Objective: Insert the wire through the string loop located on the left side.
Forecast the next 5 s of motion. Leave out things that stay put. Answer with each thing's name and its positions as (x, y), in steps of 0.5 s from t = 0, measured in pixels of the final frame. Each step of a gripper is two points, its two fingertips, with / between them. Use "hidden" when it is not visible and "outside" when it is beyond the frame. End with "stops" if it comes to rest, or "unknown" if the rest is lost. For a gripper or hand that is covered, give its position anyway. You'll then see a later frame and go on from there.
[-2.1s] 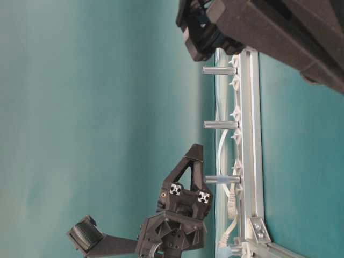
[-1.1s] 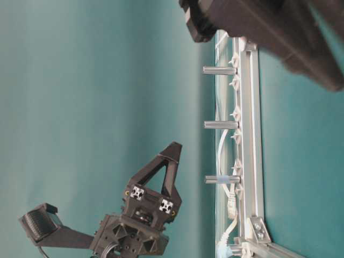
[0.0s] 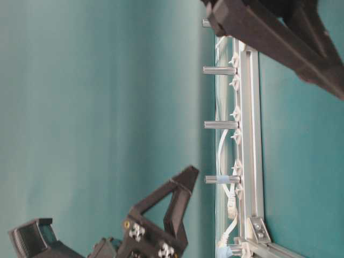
left gripper: (196, 168)/(193, 167) (196, 178)/(193, 176) (198, 181)/(194, 179) (198, 181)/(195, 179) (198, 181)/(195, 179) (198, 181)/(195, 179) (199, 181)/(195, 179) (200, 182)/(196, 180) (201, 182)/(197, 180) (203, 182)/(198, 180) (206, 184)/(200, 182)
right gripper: (343, 100)/(343, 96) outside outside outside outside outside outside outside outside (343, 111)/(343, 106) (336, 116)/(339, 112)

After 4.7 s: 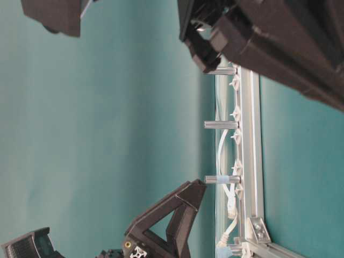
black USB wire: hidden hidden (327, 164) (333, 189) (341, 220) hidden hidden hidden hidden hidden hidden
left gripper: (204, 183)/(198, 180) (208, 186)/(201, 183) (211, 189)/(204, 187) (214, 190)/(204, 189) (215, 191)/(205, 190) (218, 194)/(207, 192) (221, 196)/(208, 195) outside outside outside outside
right gripper: (343, 111)/(343, 106) (330, 120)/(335, 115) (322, 126)/(330, 122) (329, 150)/(336, 146) (340, 192)/(343, 189) (339, 218)/(343, 216) (337, 244)/(343, 243) (337, 255)/(343, 254) stops

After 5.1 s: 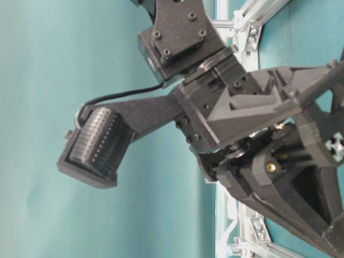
right gripper: (338, 257)/(343, 255) (341, 257)/(343, 257) (336, 257)/(343, 257) (333, 257)/(342, 257) (331, 257)/(341, 257) (330, 257)/(340, 257) (321, 255)/(342, 256) (314, 253)/(343, 254) (315, 253)/(343, 252) (322, 251)/(343, 241) (325, 224)/(343, 200)

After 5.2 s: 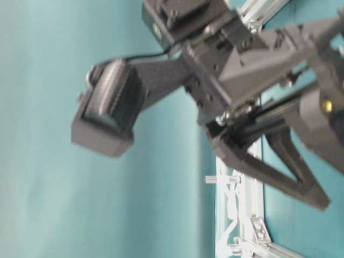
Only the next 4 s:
right gripper: (326, 206)/(343, 175) (328, 177)/(343, 134) (325, 157)/(343, 111) (322, 136)/(343, 89) (322, 136)/(343, 89) (307, 145)/(342, 108) (229, 154)/(272, 141) (214, 156)/(257, 148) (212, 156)/(254, 149)

